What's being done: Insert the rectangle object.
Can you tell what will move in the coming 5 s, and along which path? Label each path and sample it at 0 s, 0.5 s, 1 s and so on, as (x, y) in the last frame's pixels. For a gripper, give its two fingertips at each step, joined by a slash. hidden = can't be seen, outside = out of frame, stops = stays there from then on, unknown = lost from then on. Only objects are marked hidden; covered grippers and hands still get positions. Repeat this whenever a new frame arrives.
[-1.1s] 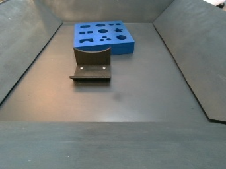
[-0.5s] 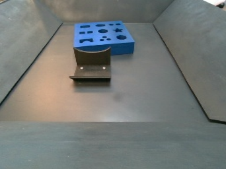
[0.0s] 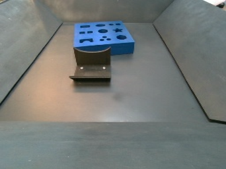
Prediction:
light blue rectangular peg: hidden hidden hidden hidden hidden (95, 1) (92, 3) (89, 8) (88, 13) (86, 14) (85, 15)
robot gripper: outside outside outside outside outside outside outside (88, 8)/(89, 6) (87, 12)/(87, 10) (86, 13)/(86, 11) (84, 14)/(85, 12)

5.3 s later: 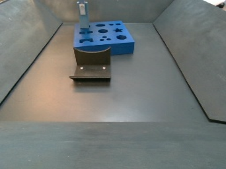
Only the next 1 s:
light blue rectangular peg: (84, 15) (83, 15) (88, 19)
robot gripper: (83, 14)/(84, 12) (82, 14)/(83, 12) (88, 18)/(88, 16)

